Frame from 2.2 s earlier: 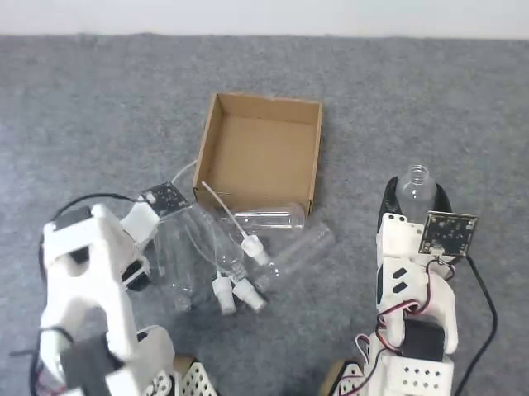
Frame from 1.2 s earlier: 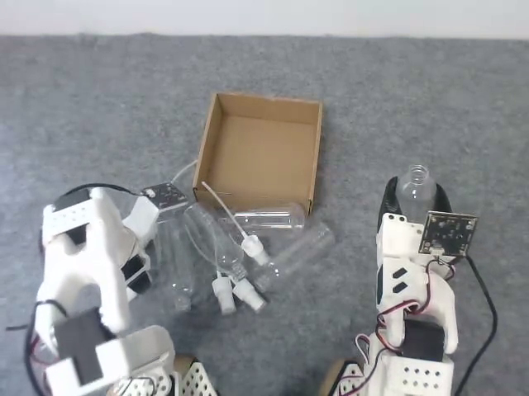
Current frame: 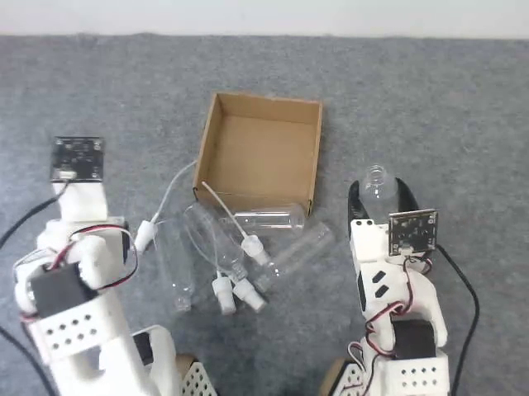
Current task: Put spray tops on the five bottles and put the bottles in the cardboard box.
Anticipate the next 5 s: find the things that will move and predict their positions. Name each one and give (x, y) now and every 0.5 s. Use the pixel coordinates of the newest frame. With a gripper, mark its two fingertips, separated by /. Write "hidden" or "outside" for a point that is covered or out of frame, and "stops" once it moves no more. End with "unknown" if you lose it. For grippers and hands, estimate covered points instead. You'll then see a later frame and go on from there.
clear plastic bottle: (379, 200) (380, 198) (370, 196) (327, 209) (284, 232) (266, 246) stops
white spray top with tube: hidden hidden (78, 171) (99, 172) (130, 171) (159, 176) (173, 184) (177, 188) (190, 192) (222, 211) (233, 216)
left gripper: (78, 219)/(91, 219) (57, 181)/(71, 174) (48, 150)/(67, 136) (59, 163)/(81, 147) (86, 165)/(109, 149) (114, 168)/(139, 154) (127, 174)/(153, 162) (130, 175)/(155, 164) (150, 179)/(176, 168) (189, 194)/(217, 187) (207, 199)/(231, 194)
right gripper: (356, 181)/(397, 177) (357, 179)/(398, 176) (345, 176)/(386, 170) (299, 193)/(338, 178) (256, 225)/(288, 201) (238, 243)/(266, 215) stops

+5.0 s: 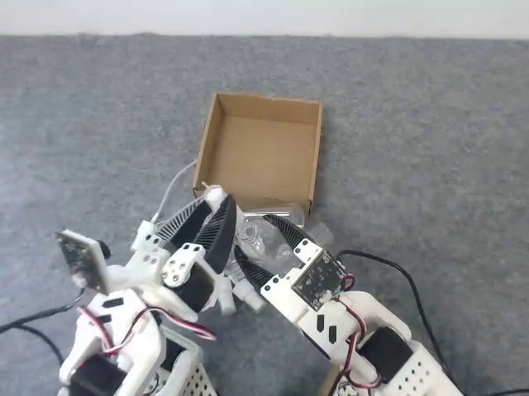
clear plastic bottle: (264, 247) (265, 247) (266, 249) (267, 250) (272, 249) (273, 240) (254, 245) (249, 245) (253, 227) (258, 200) (252, 168)
white spray top with tube: (233, 216) (245, 228) (251, 234) (252, 236) (256, 234) (256, 224) (243, 233) (253, 247) (258, 228) (256, 192) (248, 153)
left gripper: (207, 199)/(231, 194) (226, 213)/(248, 212) (236, 226)/(259, 231) (233, 226)/(270, 243) (184, 209)/(235, 220) (139, 198)/(193, 192) (183, 192)/(231, 197) (188, 196)/(235, 202) (125, 194)/(173, 183) (102, 210)/(144, 191) (105, 218)/(145, 198)
right gripper: (236, 245)/(264, 216) (236, 245)/(264, 216) (237, 247)/(265, 218) (238, 248)/(266, 220) (242, 245)/(269, 219) (242, 237)/(271, 210) (223, 245)/(250, 215) (222, 252)/(248, 218) (230, 230)/(257, 201) (232, 194)/(264, 173) (227, 158)/(261, 143)

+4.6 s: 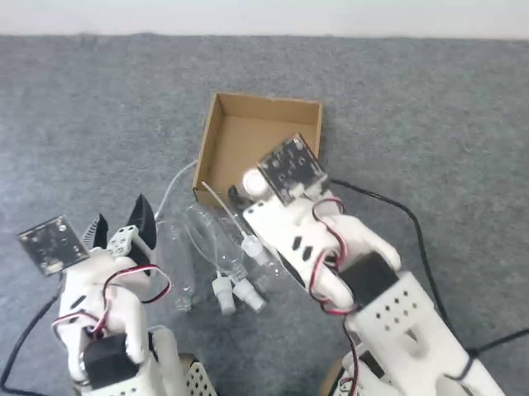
clear plastic bottle: (259, 194) (250, 161) (241, 134) (231, 121) (234, 117) (241, 112) (244, 111) hidden hidden hidden (246, 111)
white spray top with tube: (255, 185) (246, 145) (235, 111) (223, 95) (226, 88) (234, 83) (237, 82) hidden hidden hidden (241, 82)
left gripper: (101, 214)/(141, 194) (107, 219)/(146, 200) (110, 222)/(149, 203) stops
right gripper: (232, 186)/(265, 167) (226, 151)/(260, 137) (216, 121)/(252, 110) (205, 104)/(242, 97) (209, 98)/(246, 93) (216, 100)/(256, 95) (219, 103)/(263, 97) (222, 118)/(265, 105) (222, 117)/(266, 103) (226, 124)/(269, 110) (234, 136)/(274, 119)

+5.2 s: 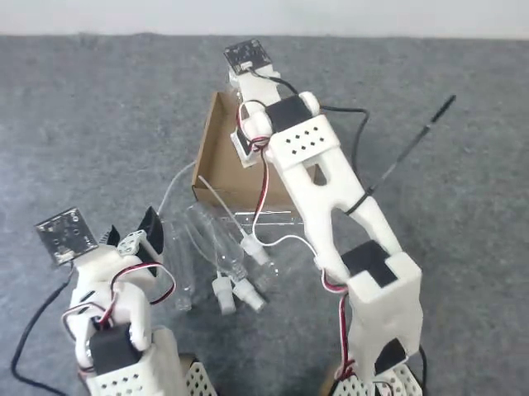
right gripper: (237, 141)/(276, 123) (238, 170)/(273, 148) (240, 199)/(269, 174) (247, 235)/(268, 204) (273, 286)/(277, 245) (281, 292)/(281, 251) (285, 293)/(283, 254) (289, 285)/(310, 255) (289, 281)/(319, 257) (291, 284)/(321, 261) (288, 282)/(314, 257)

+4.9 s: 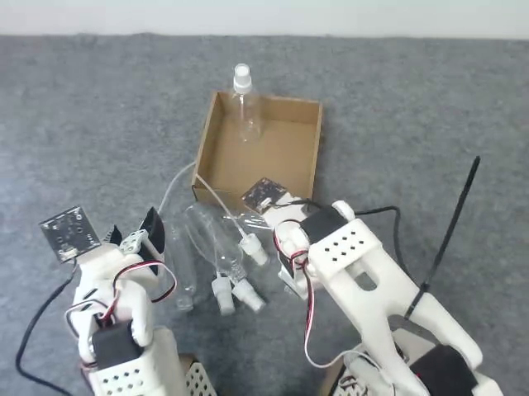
clear plastic bottle: hidden hidden hidden hidden hidden hidden (318, 255) (328, 257) (332, 258) (334, 256) (340, 253)
left gripper: (116, 224)/(153, 206) (116, 224)/(153, 206) (116, 224)/(153, 206) (116, 224)/(153, 206) (116, 224)/(153, 206) (116, 224)/(153, 206) (107, 215)/(136, 201) (101, 220)/(114, 215) (99, 223)/(106, 221) (101, 222)/(109, 222) (125, 225)/(134, 227)
right gripper: (289, 279)/(316, 255) (285, 293)/(305, 264) (288, 299)/(305, 271) (288, 299)/(305, 273) (288, 299)/(304, 274) (286, 293)/(304, 266) (302, 273)/(331, 243) (312, 265)/(344, 240) (316, 262)/(349, 239) (319, 261)/(352, 239) (323, 257)/(357, 237)

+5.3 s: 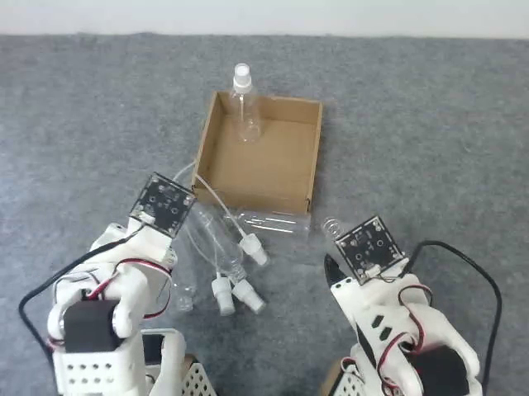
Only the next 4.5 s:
clear plastic bottle: (345, 250) (365, 246) (400, 239) (407, 238) stops
left gripper: (148, 228)/(158, 232) (173, 227)/(183, 238) (215, 227)/(221, 247) (244, 230)/(246, 255) (249, 236)/(251, 261) (250, 239)/(255, 262) (254, 245)/(257, 265) (261, 251)/(261, 266) (263, 256)/(261, 268) (250, 261)/(247, 274)
right gripper: (326, 253)/(361, 235) (345, 248)/(382, 234) (377, 240)/(418, 234) (385, 239)/(426, 236) stops

